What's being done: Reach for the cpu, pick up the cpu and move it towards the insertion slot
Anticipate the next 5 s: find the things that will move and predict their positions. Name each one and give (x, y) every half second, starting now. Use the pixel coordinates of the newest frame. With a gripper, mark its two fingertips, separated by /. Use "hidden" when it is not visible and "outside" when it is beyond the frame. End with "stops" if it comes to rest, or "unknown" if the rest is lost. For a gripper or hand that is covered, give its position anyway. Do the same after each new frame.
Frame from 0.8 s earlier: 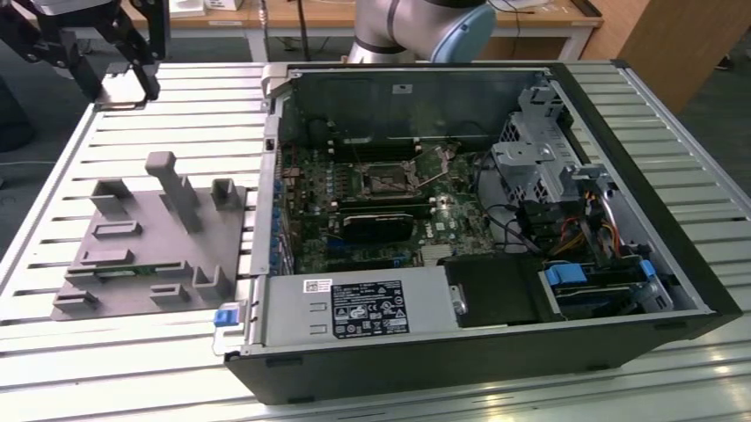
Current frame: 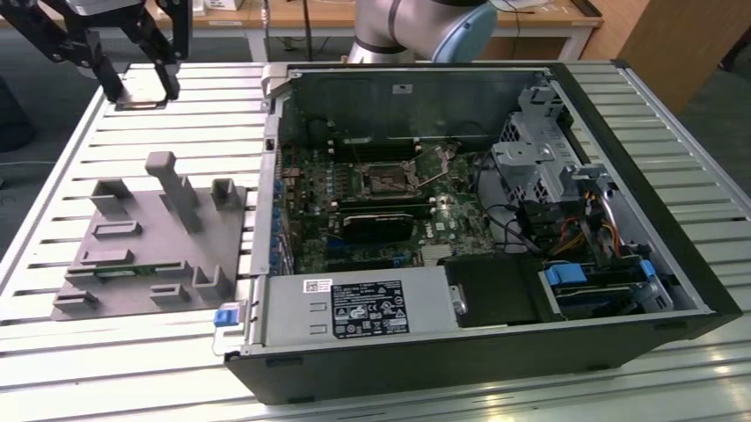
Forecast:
square silver CPU: (143, 90) (155, 90) (167, 90) (181, 90) (197, 89) (215, 88) (232, 86) (249, 85) (266, 84) (283, 82) (299, 79)
black robot gripper: (116, 97)/(174, 95) (129, 97)/(186, 95) (141, 97)/(198, 94) (155, 96)/(211, 93) (172, 95)/(227, 93) (189, 94)/(243, 91) (206, 92)/(260, 89) (223, 91)/(277, 88) (241, 89)/(294, 86) (257, 87)/(310, 84) (274, 85)/(326, 83)

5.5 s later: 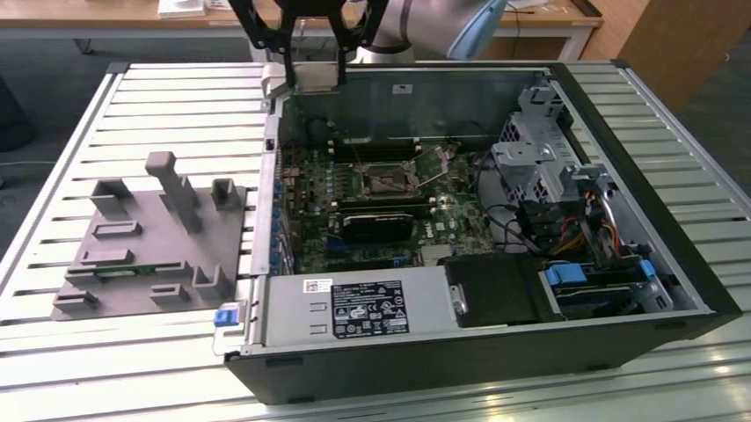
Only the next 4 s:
square silver CPU: (316, 77) (331, 75) (346, 72) (361, 70) (376, 68) (388, 67) (400, 65) (413, 64) (422, 63)
black robot gripper: (291, 83)/(341, 81) (306, 81)/(356, 79) (322, 79)/(371, 77) (337, 77)/(386, 74) (352, 75)/(400, 72) (364, 74)/(413, 72) (377, 72)/(425, 71) (389, 71)/(437, 70) (399, 70)/(447, 69)

